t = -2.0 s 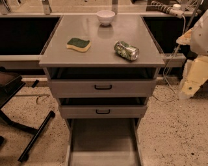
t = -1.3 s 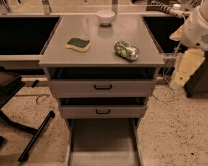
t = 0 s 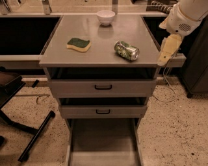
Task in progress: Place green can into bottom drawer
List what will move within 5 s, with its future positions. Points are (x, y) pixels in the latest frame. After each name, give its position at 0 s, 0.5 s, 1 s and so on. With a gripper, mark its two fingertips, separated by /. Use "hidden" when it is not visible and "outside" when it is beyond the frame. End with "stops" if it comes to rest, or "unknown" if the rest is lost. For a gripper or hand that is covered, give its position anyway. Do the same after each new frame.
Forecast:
green can: (126, 51) (126, 51) (126, 51) (126, 51) (126, 51) (126, 51) (126, 51) (126, 50) (126, 50) (124, 49) (125, 56)
robot gripper: (161, 64)/(160, 26) (147, 57)/(150, 20) (136, 54)/(142, 18) (135, 54)/(142, 19) (131, 57)/(139, 25) (126, 60)/(134, 29) (124, 60)/(130, 31) (123, 61)/(129, 34) (123, 61)/(127, 37) (122, 56)/(124, 42) (124, 61)/(125, 48)

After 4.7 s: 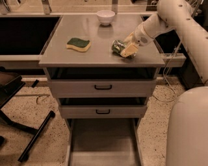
green can: (124, 49) (126, 59) (128, 68) (130, 74) (127, 79) (123, 91) (119, 104) (116, 113) (114, 123) (112, 130) (111, 130)
robot gripper: (122, 55)/(124, 42) (125, 64)/(126, 51) (127, 72)/(127, 59) (129, 78)/(128, 65) (126, 83)/(126, 70) (122, 95)/(123, 82) (118, 108)/(120, 95) (116, 117)/(117, 105) (113, 127)/(115, 115) (111, 135)/(114, 123) (110, 135)/(113, 123)

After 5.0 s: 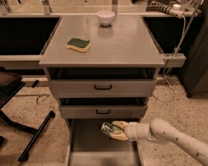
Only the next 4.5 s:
green can: (111, 130) (109, 131) (107, 134) (105, 138) (103, 141) (103, 146) (104, 148) (104, 148) (104, 149) (104, 150)
robot gripper: (110, 135)/(113, 123) (108, 136)/(111, 125) (105, 138)/(109, 128) (104, 142)/(107, 132) (102, 146)/(105, 136) (101, 149)/(104, 140) (102, 151)/(104, 142) (102, 151)/(105, 142) (102, 153)/(105, 142) (101, 154)/(105, 142)

